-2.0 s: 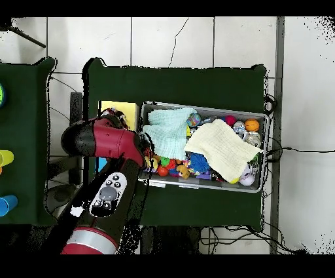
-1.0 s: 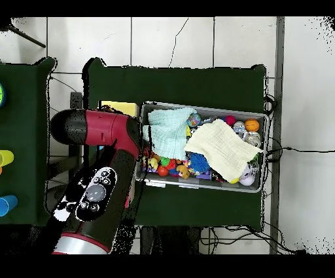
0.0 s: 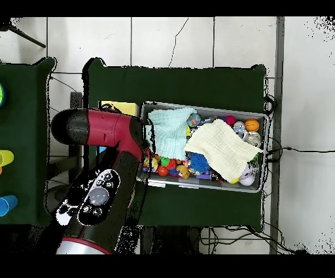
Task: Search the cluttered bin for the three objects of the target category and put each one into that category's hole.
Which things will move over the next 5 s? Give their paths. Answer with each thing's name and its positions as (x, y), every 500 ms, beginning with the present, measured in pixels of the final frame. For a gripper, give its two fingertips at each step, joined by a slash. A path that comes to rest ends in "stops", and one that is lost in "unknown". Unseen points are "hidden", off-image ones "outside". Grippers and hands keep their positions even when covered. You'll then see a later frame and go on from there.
gripper: (122, 112)/(130, 119) (119, 108)/(128, 116) (109, 100)/(119, 108) (107, 97)/(107, 97) (107, 96)/(107, 96) (112, 98)/(112, 98) (122, 103)/(122, 103) (128, 107)/(128, 107) (135, 111)/(135, 111) (129, 110)/(129, 110) (109, 114)/(109, 114)

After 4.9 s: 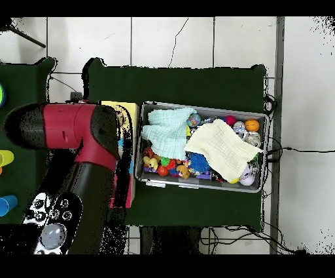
gripper: (112, 113)/(112, 113) (108, 120)/(108, 120) (112, 127)/(112, 127) (109, 133)/(109, 133) (109, 133)/(109, 133) (110, 132)/(110, 132) (111, 131)/(111, 131) (112, 130)/(112, 130) (111, 129)/(111, 129) (111, 129)/(111, 129) (111, 146)/(111, 146)

